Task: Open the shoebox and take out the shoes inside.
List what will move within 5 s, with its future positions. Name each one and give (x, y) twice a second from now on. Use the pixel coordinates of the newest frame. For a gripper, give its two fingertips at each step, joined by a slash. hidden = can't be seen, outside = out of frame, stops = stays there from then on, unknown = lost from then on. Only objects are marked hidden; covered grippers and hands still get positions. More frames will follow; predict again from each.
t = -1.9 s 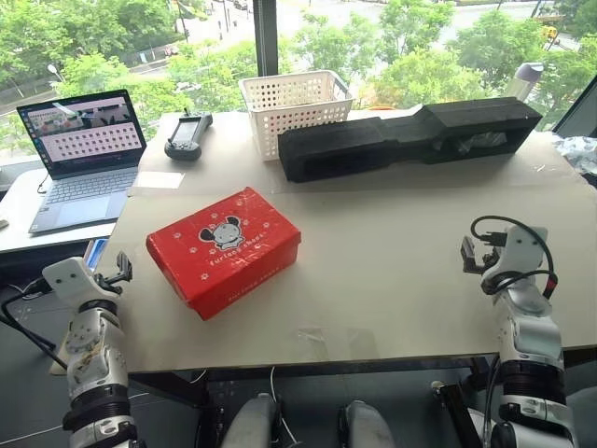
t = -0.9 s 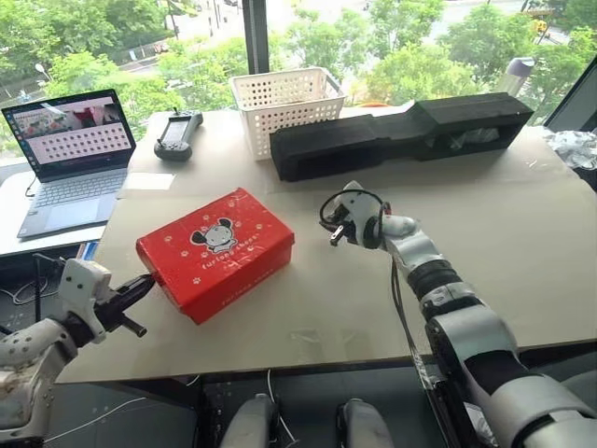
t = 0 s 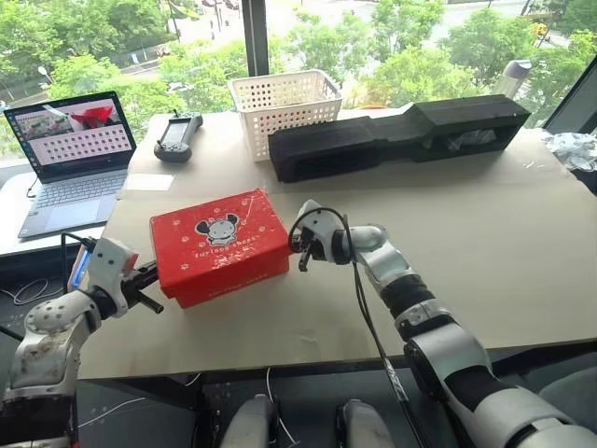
red shoebox: (220, 247) (297, 231) (311, 231) (325, 231) (326, 233) (319, 234) (326, 222) (322, 214) (320, 207) (313, 192) (310, 189)
left gripper: (163, 262)/(165, 268) (242, 238)/(243, 244) (244, 240)/(245, 244) (247, 242)/(248, 245) (232, 243)/(233, 246) (223, 253)/(224, 256) (224, 254)/(225, 257) (228, 253)/(229, 256) (229, 255)/(230, 258) (235, 253)/(235, 256) (240, 250)/(241, 253)
right gripper: (285, 242)/(287, 245) (351, 239)/(353, 243) (370, 241)/(372, 244) (390, 243)/(391, 246) (386, 259)/(387, 262) (347, 295)/(347, 297) (339, 263)/(340, 265) (342, 237)/(343, 239) (322, 192)/(324, 196) (332, 153)/(334, 157) (326, 193)/(327, 196)

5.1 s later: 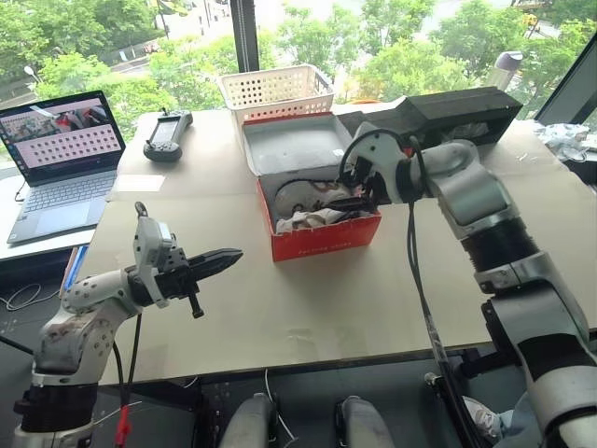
white sneaker with brown laces: (318, 221) (317, 221) (317, 222) (312, 223) (311, 218) (320, 187) (392, 107) (480, 205) (471, 212) (470, 218) (467, 221)
right gripper: (324, 204)/(325, 207) (347, 222)/(352, 221) (336, 228)/(343, 217) (331, 226)/(336, 218) (329, 220)/(333, 215) (340, 193)/(343, 189) (405, 124)/(408, 119) (469, 207)/(474, 204) (453, 207)/(459, 203) (439, 218)/(445, 208) (418, 190)/(424, 185)

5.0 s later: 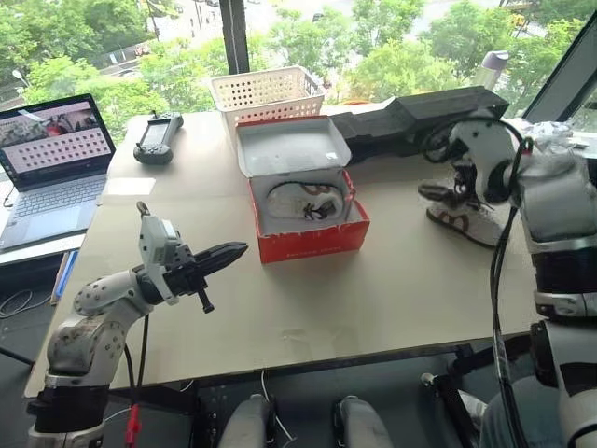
red shoebox: (301, 190) (303, 190) (295, 189) (284, 191) (282, 191) (282, 191) (282, 189) (282, 189) (291, 187) stops
white sneaker with brown laces: (305, 202) (307, 201) (297, 199) (287, 201) (285, 202) (286, 196) (282, 180) (269, 158) (353, 94) (413, 162) (439, 206)
right gripper: (418, 190)/(424, 185) (328, 210)/(331, 190) (300, 209)/(308, 191) (291, 210)/(301, 194) (292, 207)/(300, 197) (294, 199)/(298, 194) (290, 183)/(294, 179) (278, 163)/(281, 158) (366, 100)/(369, 94) (430, 166)/(431, 161) (458, 209)/(458, 204)

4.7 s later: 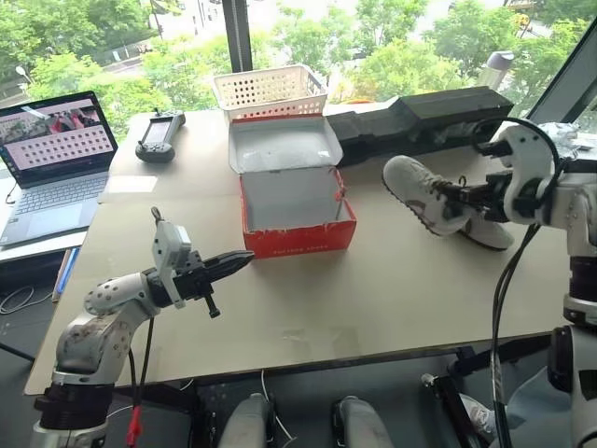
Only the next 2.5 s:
white sneaker with brown laces: (426, 195) (448, 213) (451, 226) (436, 231) (436, 232) (441, 234)
left gripper: (254, 251)/(255, 254) (254, 252)/(255, 255) (253, 253)/(254, 255) (252, 251)/(253, 254) (223, 237)/(225, 240) (128, 229)/(131, 230)
right gripper: (445, 196)/(446, 191) (467, 217)/(467, 212) (468, 225)/(468, 220) (441, 194)/(445, 188) (421, 177)/(429, 169) (396, 225)/(410, 220)

